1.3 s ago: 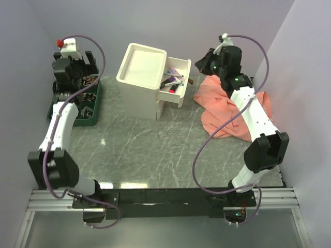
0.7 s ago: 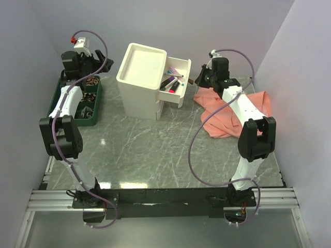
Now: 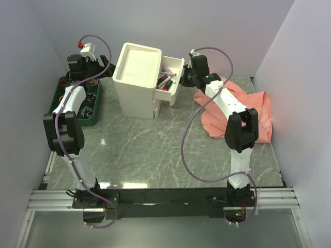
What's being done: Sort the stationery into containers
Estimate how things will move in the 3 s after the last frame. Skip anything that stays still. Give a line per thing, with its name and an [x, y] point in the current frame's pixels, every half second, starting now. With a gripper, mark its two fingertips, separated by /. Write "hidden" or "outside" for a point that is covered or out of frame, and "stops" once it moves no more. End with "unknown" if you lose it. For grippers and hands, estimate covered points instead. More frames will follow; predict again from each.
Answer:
cream drawer with pens: [164, 80] [152, 78] [145, 76] [145, 76] [144, 76] [142, 76] [140, 76]
robot's left gripper: [106, 68]/[118, 68] [106, 69]/[118, 68] [108, 69]/[120, 69] [107, 69]/[119, 69] [107, 69]/[119, 69] [106, 69]/[119, 69] [88, 74]/[104, 73]
robot's right gripper: [180, 83]/[180, 83] [176, 76]/[177, 76] [161, 68]/[163, 68] [163, 68]/[164, 68] [166, 72]/[166, 72] [162, 75]/[163, 75] [198, 88]/[214, 91]

